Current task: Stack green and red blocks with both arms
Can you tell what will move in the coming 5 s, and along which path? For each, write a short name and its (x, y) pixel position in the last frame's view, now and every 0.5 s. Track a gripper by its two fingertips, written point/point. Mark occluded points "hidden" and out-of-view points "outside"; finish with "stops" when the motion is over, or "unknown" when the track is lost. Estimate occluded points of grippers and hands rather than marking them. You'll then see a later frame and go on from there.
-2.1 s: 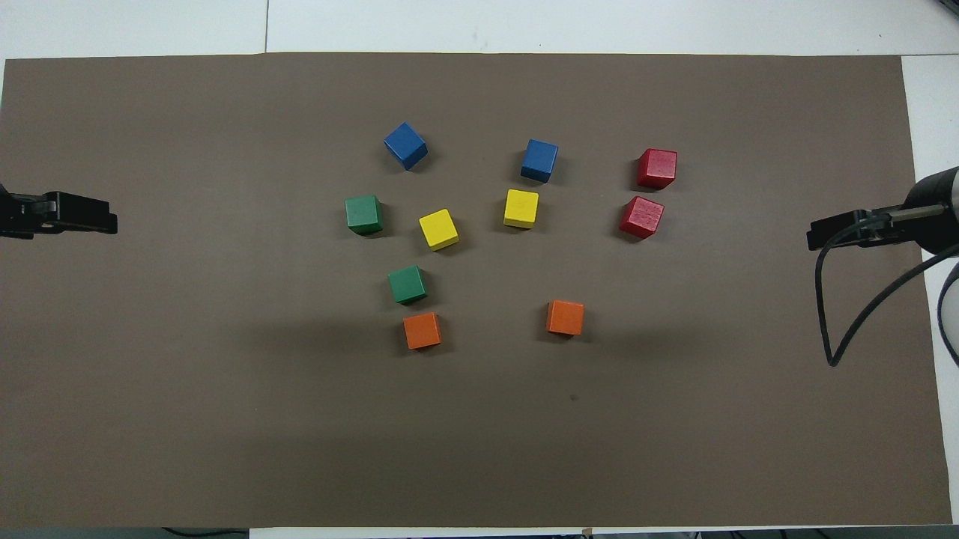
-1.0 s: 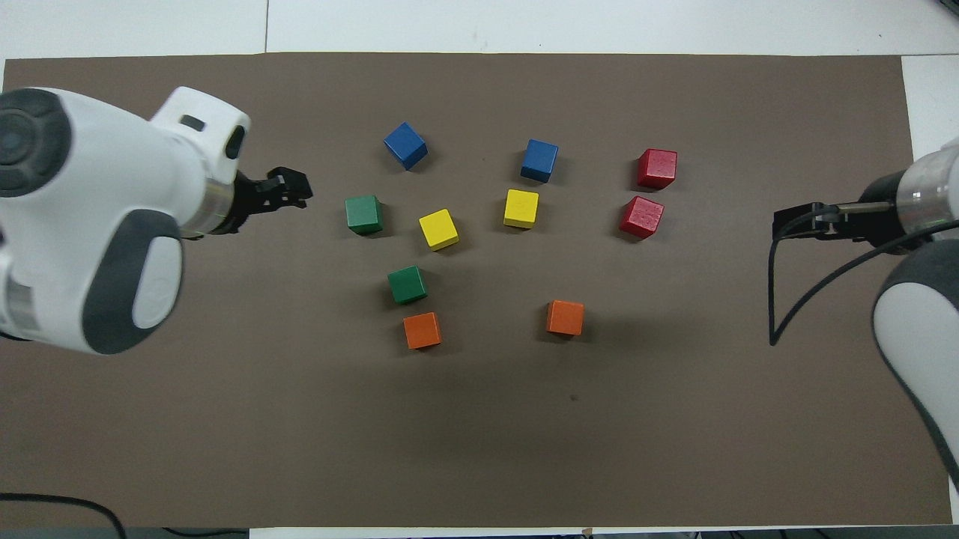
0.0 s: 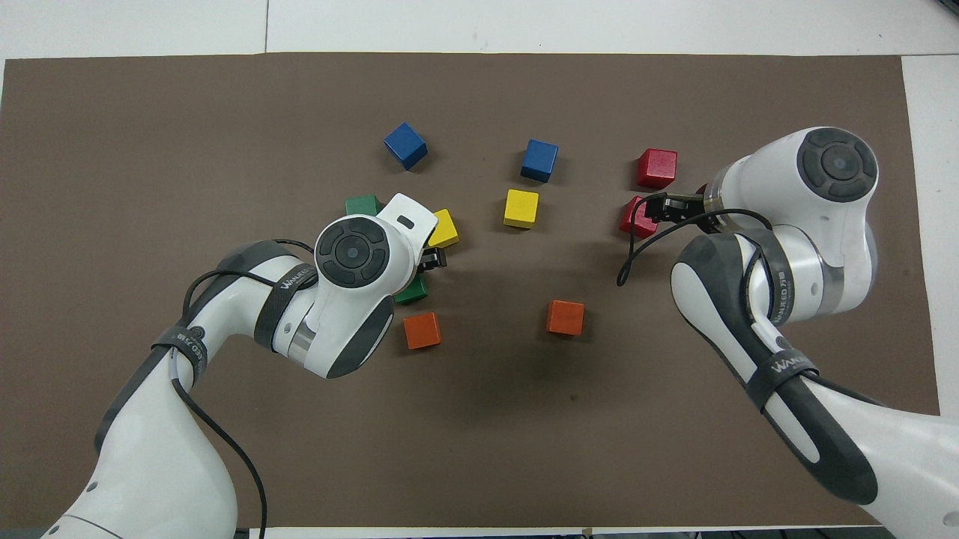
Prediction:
green block: (408, 284) (408, 284) (396, 289) (202, 250) (182, 246) (183, 247) (183, 247) (183, 247) hidden hidden hidden
green block: (363, 214) (363, 214) (363, 214) (363, 214) (363, 214) (363, 214) (363, 214) (363, 214) (363, 214) (360, 215) (281, 212)
red block: (641, 217) (641, 217) (641, 217) (641, 217) (641, 217) (715, 219) (773, 240) (775, 242) (776, 243) (779, 243) hidden
robot's left gripper: (423, 260)/(372, 271) (424, 262)/(374, 276) (405, 271)/(374, 282) (217, 236)/(182, 237) (196, 233)/(164, 231) (198, 235)/(165, 234) (217, 191)/(158, 195) (359, 173)/(307, 189) (376, 196)/(326, 210) (385, 211)/(343, 224) (303, 204)/(271, 211)
robot's right gripper: (711, 225)/(656, 216) (684, 220)/(631, 209) (675, 216)/(625, 205) (664, 220)/(620, 209) (655, 218)/(626, 211) (727, 216)/(695, 212) (792, 235)/(760, 235) (790, 238)/(759, 239) (799, 238)/(759, 238) (830, 209)/(770, 212) (729, 179)/(669, 172)

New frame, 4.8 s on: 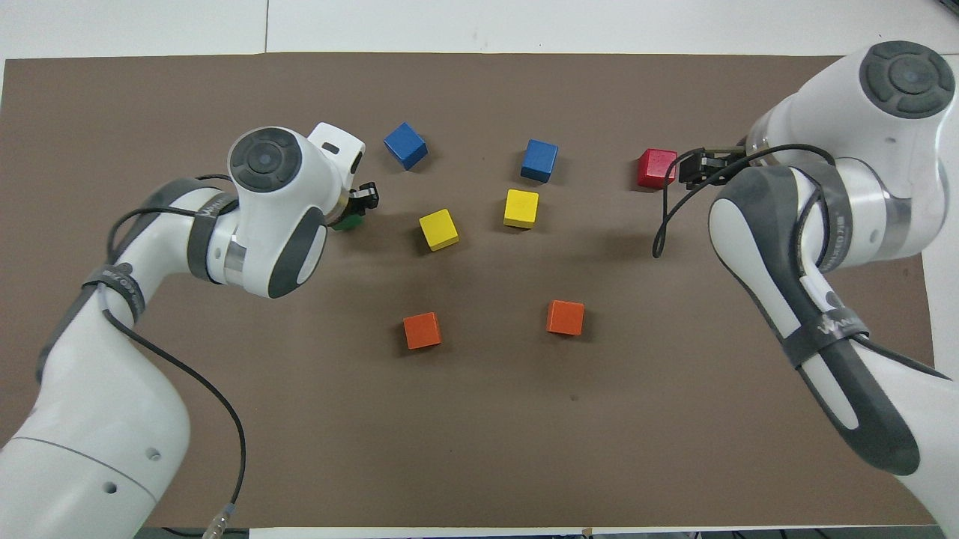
green block: (346, 213) (149, 210) (153, 224) (160, 230) stops
red block: (656, 168) (656, 168) hidden (656, 168) hidden hidden (795, 235) stops
robot's left gripper: (360, 208)/(332, 217) (172, 213)/(136, 212) (173, 231)/(140, 227) (178, 236)/(145, 232) (181, 239)/(144, 234) (160, 221)/(99, 214) (85, 214)/(7, 207) (67, 238)/outside (65, 235)/outside (73, 237)/outside (80, 236)/outside
robot's right gripper: (756, 187)/(694, 183) (694, 158)/(638, 149) (682, 151)/(630, 142) (677, 162)/(629, 154) (668, 167)/(639, 162) (775, 180)/(740, 181) (810, 223)/(776, 224) (805, 222)/(772, 224) (807, 225)/(768, 226) (858, 207)/(791, 214) (878, 244)/(802, 258)

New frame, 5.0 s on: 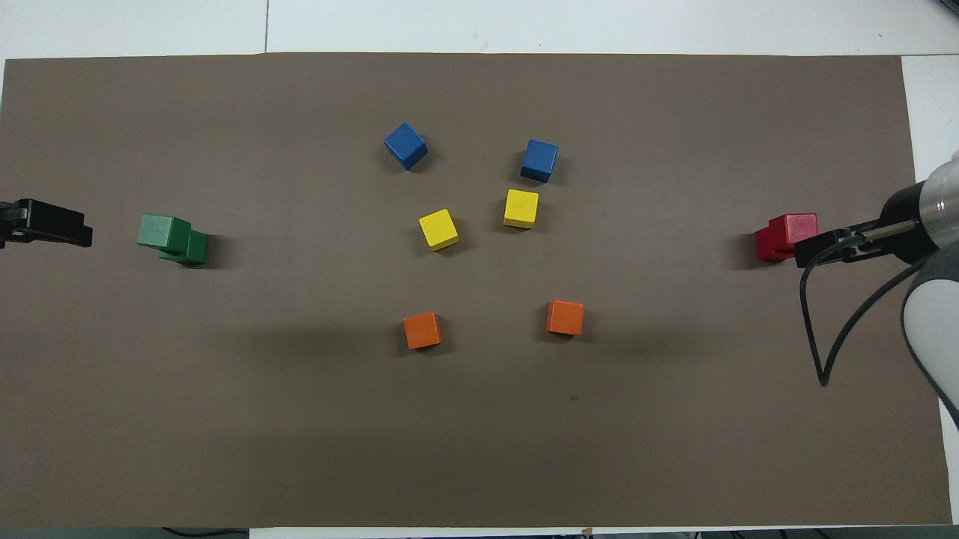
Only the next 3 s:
robot's left gripper: (80, 236)/outside (79, 235)/outside (82, 233)/(3, 239) (82, 231)/(3, 236) (85, 230)/(7, 236) (108, 227)/(30, 229) (131, 224)/(52, 225)

